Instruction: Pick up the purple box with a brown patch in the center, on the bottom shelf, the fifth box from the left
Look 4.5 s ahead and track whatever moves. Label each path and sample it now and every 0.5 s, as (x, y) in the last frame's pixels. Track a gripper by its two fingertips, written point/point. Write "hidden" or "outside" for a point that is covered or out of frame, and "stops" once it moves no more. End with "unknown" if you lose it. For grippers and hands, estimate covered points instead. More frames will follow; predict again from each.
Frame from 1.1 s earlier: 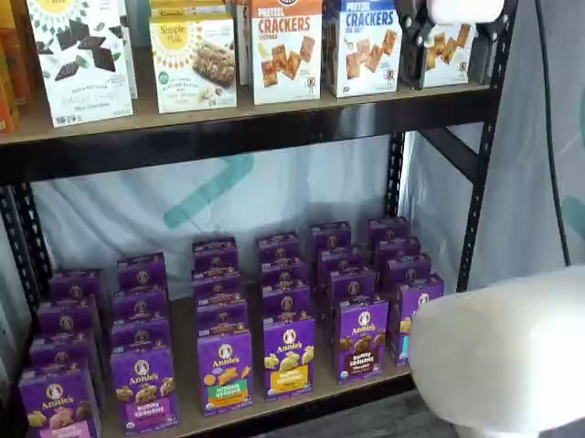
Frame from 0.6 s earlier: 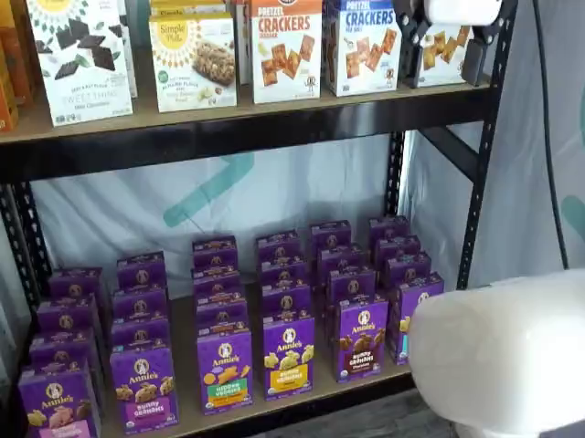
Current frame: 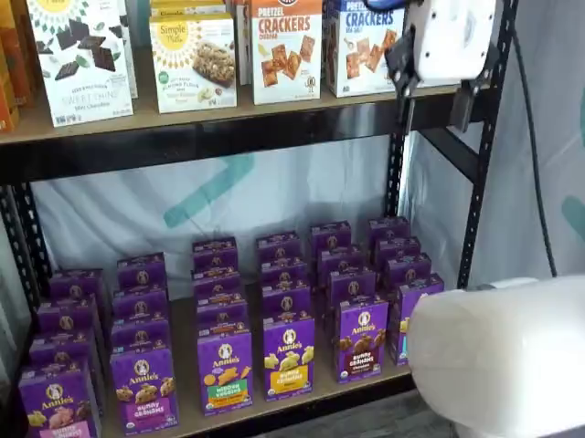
white robot gripper with black fingers: (404, 135)/(460, 130) (390, 197)/(442, 192) (381, 232)/(431, 226) (372, 267)/(419, 261) (370, 289)/(413, 282) (367, 311)/(408, 302) (358, 325)/(400, 316) (351, 328)/(394, 320) (350, 328)/(390, 319) (350, 325)/(389, 317)

